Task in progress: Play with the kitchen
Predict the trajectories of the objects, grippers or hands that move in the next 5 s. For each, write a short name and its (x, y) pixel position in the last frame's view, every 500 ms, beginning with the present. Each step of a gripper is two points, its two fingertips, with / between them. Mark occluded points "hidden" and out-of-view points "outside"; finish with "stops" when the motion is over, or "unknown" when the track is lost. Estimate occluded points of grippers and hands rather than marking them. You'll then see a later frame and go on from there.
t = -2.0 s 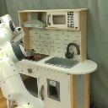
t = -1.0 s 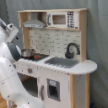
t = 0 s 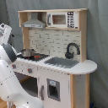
robot gripper: (13, 36)/(10, 45) (11, 34)/(10, 44) (8, 34)/(8, 44) (3, 36)/(5, 44) (0, 37)/(2, 46) outside outside outside outside outside outside

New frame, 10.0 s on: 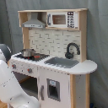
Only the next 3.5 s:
white oven door with window: (10, 92) (18, 91) (23, 90) (25, 89) stops

